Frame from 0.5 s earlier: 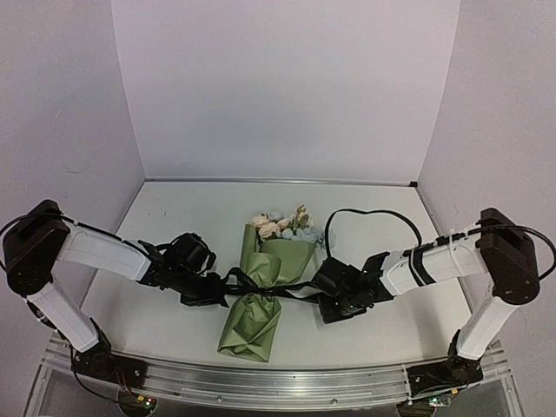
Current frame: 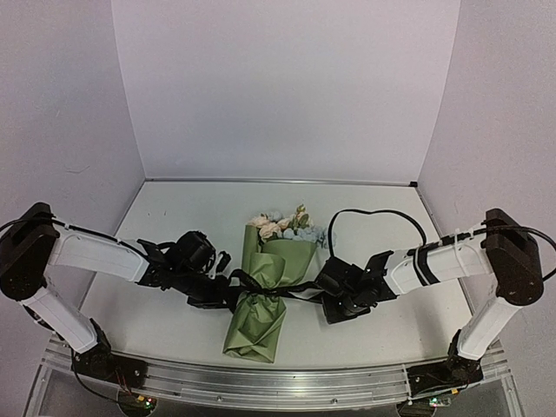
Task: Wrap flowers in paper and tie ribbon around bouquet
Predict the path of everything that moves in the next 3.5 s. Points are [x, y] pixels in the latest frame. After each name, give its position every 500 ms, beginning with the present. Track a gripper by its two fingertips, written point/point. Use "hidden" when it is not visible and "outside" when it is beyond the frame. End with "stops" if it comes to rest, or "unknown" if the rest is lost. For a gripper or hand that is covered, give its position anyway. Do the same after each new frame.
flower bouquet in green paper: [272, 278] [269, 280] [266, 282] [264, 283] [264, 283] [258, 280] stops
black ribbon: [269, 289] [266, 292] [262, 295] [260, 297] [260, 297] [258, 296] stops
left gripper: [241, 291]/[237, 301] [230, 288]/[227, 297] [220, 284]/[216, 293] [211, 273]/[208, 279] [226, 279]/[221, 286] [216, 273]/[214, 278] [214, 237]/[210, 245] [213, 204]/[207, 215]
right gripper: [320, 296]/[323, 303] [324, 300]/[328, 307] [328, 304]/[332, 311] [332, 307]/[336, 314] [330, 307]/[334, 315] [334, 306]/[338, 314] [340, 285]/[342, 294] [345, 265]/[345, 276]

